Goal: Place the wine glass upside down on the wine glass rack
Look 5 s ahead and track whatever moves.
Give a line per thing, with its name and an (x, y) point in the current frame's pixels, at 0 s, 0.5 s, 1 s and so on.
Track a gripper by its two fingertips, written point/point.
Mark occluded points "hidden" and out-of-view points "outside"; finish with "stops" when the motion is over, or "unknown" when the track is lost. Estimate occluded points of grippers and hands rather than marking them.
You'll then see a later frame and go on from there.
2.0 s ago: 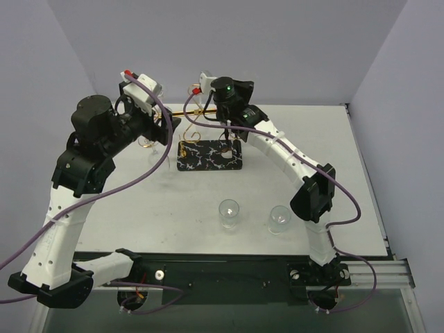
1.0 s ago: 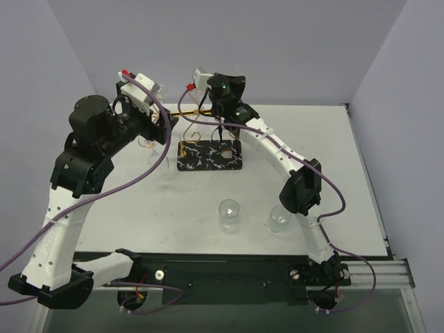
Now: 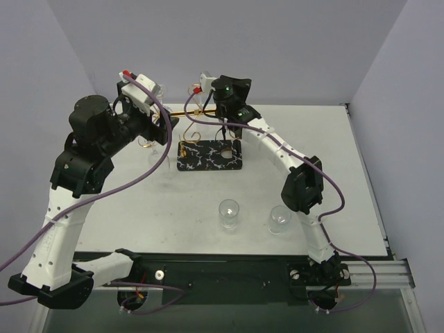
clear ribbed wine glass: (279, 219) (279, 219) (279, 219) (279, 219) (279, 219) (279, 219) (278, 218) (282, 174) (267, 158) (267, 148) (267, 145)
robot's left gripper: (153, 101)/(178, 118) (153, 102)/(178, 119) (155, 105)/(179, 122) (157, 109)/(180, 126) (159, 120)/(182, 138) (161, 123)/(182, 141) (161, 124)/(183, 142) (189, 127)/(205, 144) (232, 131)/(242, 147) (238, 135)/(246, 146) (242, 139)/(249, 148)
robot's right gripper: (248, 84)/(249, 82) (254, 89)/(257, 84) (276, 106)/(282, 98) (301, 166)/(312, 155) (285, 213)/(293, 203) (282, 212)/(285, 208) (285, 210)/(285, 210) (289, 163)/(289, 163) (277, 146)/(277, 145) (277, 136)/(277, 136) (278, 132)/(278, 132)

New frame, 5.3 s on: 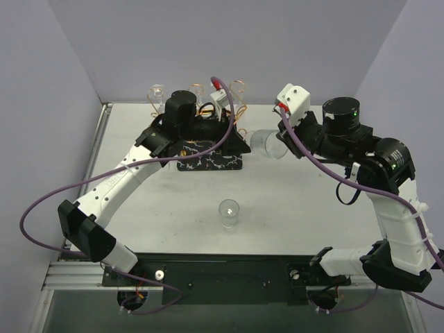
clear ribbed wine glass: (266, 144) (266, 144) (266, 144) (263, 146) (255, 142) (237, 137) (217, 145) (216, 153) (212, 150) (207, 144) (205, 142)
robot's left gripper: (245, 142)/(251, 149) (247, 142)/(252, 148) (250, 143)/(252, 146) (249, 143)/(249, 143) (241, 139)/(242, 139) (218, 131)/(219, 131) (198, 133)/(199, 134) (197, 143)/(197, 143) (201, 134)/(201, 135) (200, 131)/(200, 131) (193, 127)/(193, 127)
robot's right gripper: (278, 132)/(278, 132) (278, 132)/(278, 132) (277, 133)/(277, 133) (275, 140)/(277, 137) (271, 142)/(278, 134) (282, 146)/(292, 135) (296, 148)/(307, 137) (297, 148)/(308, 138) (296, 149)/(307, 139) stops

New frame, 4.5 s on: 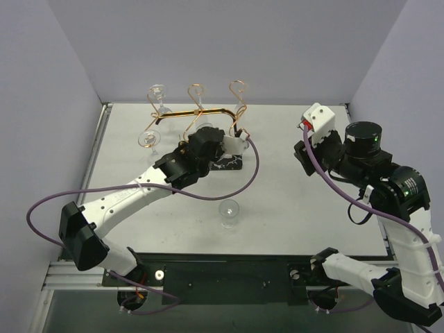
clear ribbed wine glass: (207, 144) (205, 142) (201, 140) (197, 141) (195, 142) (193, 144) (193, 146) stops
robot's left gripper: (200, 131)/(201, 131) (193, 127)/(194, 127) (189, 125)/(189, 126) (186, 128)/(186, 128) (186, 131)/(186, 131) (184, 134)/(185, 134) (186, 137)/(186, 138) (190, 139)/(190, 139) (192, 137)/(192, 139) (194, 131)/(196, 141) (196, 121)/(204, 143)
robot's right gripper: (297, 150)/(308, 141) (296, 151)/(307, 142) (296, 152)/(306, 143) (297, 153)/(307, 143) (297, 153)/(308, 144) (298, 156)/(309, 146) (296, 156)/(307, 146) (295, 155)/(306, 146) (295, 156)/(306, 147) (296, 157)/(307, 148) (286, 169)/(296, 160)

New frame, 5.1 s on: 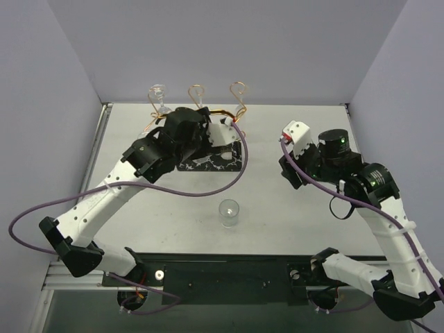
clear wine glass: (229, 213) (229, 213) (229, 213) (231, 213) (234, 209) (249, 170) (263, 138) (266, 130) stops
robot's left gripper: (194, 119)/(203, 141) (149, 107)/(168, 121) (130, 109)/(153, 120) (132, 110)/(154, 121) (134, 110)/(156, 123) (176, 121)/(191, 137) (202, 113)/(213, 129) (224, 120)/(233, 132) (239, 127)/(247, 134) (244, 129)/(251, 134) (249, 131)/(250, 132)
robot's right gripper: (283, 171)/(292, 161) (245, 192)/(252, 180) (231, 206)/(235, 195) (233, 207)/(236, 200) (238, 202)/(238, 202) (255, 148)/(255, 147) (277, 124)/(277, 123) stops

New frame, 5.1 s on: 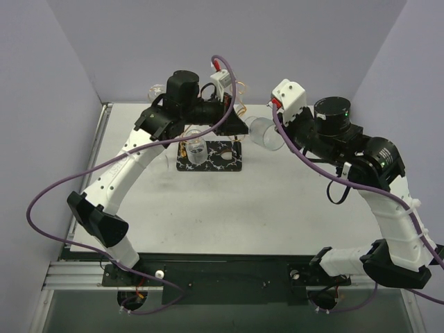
clear wine glass: (264, 133) (261, 135) (249, 126) (259, 131) (259, 133) (257, 134) (251, 131) (246, 130) (241, 132) (238, 135) (235, 138)
robot's left gripper: (249, 131)/(249, 131) (247, 131)/(247, 131) (231, 122)/(231, 122) (235, 113)/(236, 113) (254, 128)/(254, 129) (253, 124)/(253, 124) (247, 120)/(247, 120) (240, 119)/(240, 119) (234, 122)/(235, 123) (231, 124)/(231, 124) (229, 128)/(229, 128)
robot's right gripper: (276, 125)/(276, 124) (268, 135)/(276, 126) (278, 135)/(289, 124) (300, 130)/(314, 120) (307, 133)/(321, 124) (308, 135)/(322, 126) stops

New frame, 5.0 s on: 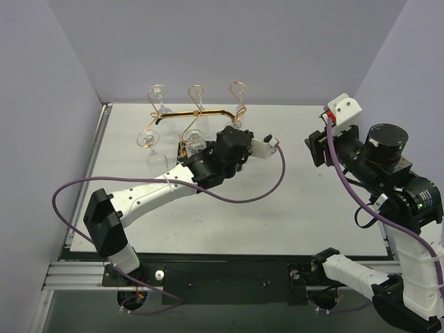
robot's left gripper: (228, 128)/(229, 128) (227, 131)/(227, 131) (231, 137)/(231, 137) (235, 136)/(236, 136) (235, 133)/(235, 133) (236, 128)/(237, 133) (239, 130)/(240, 137) (242, 131)/(243, 139) (246, 134)/(247, 143) (249, 134)/(251, 145) (237, 120)/(245, 136)
robot's right gripper: (308, 137)/(322, 128) (309, 138)/(323, 129) (308, 137)/(322, 129) (308, 137)/(322, 129) (308, 138)/(322, 129) (308, 139)/(322, 130) (309, 140)/(323, 131) (309, 140)/(323, 131) (309, 140)/(323, 131) (309, 140)/(324, 131) (316, 138)/(336, 129)

